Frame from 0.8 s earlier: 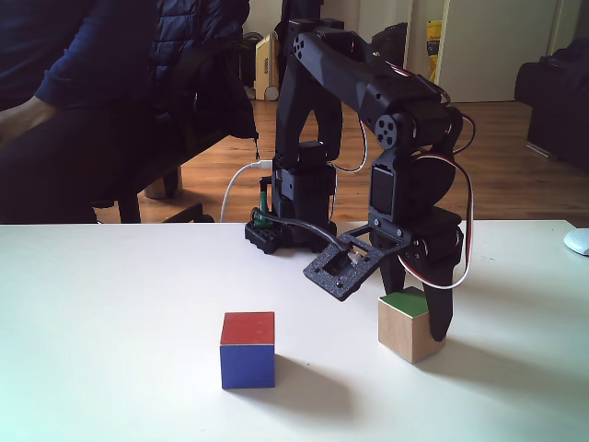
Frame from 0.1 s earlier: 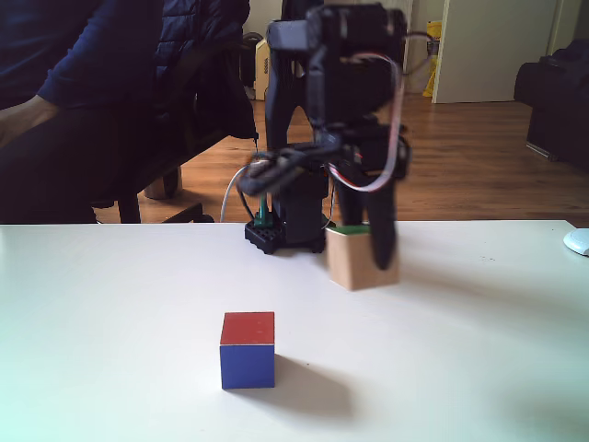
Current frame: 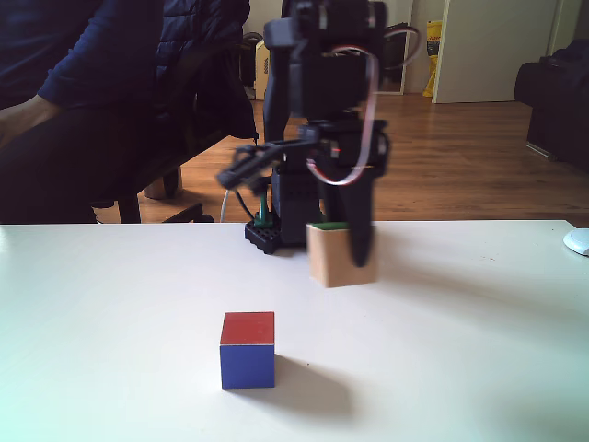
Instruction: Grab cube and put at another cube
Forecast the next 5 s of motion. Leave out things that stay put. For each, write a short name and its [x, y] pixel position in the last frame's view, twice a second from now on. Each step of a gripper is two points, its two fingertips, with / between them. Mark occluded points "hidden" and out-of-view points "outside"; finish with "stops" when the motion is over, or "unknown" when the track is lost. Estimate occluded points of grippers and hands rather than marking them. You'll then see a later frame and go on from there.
wooden cube with green top: [342, 253] [279, 246] [230, 246] [241, 274] [253, 290] [252, 299] [248, 303] stops
gripper: [342, 254]/[358, 268] [261, 247]/[260, 261] [246, 248]/[242, 262] [254, 279]/[251, 301] [264, 286]/[262, 309] [262, 299]/[259, 324] [257, 300]/[253, 327] [259, 283]/[253, 326] [281, 161]/[285, 150] [304, 213]/[304, 213] [307, 285]/[307, 285]

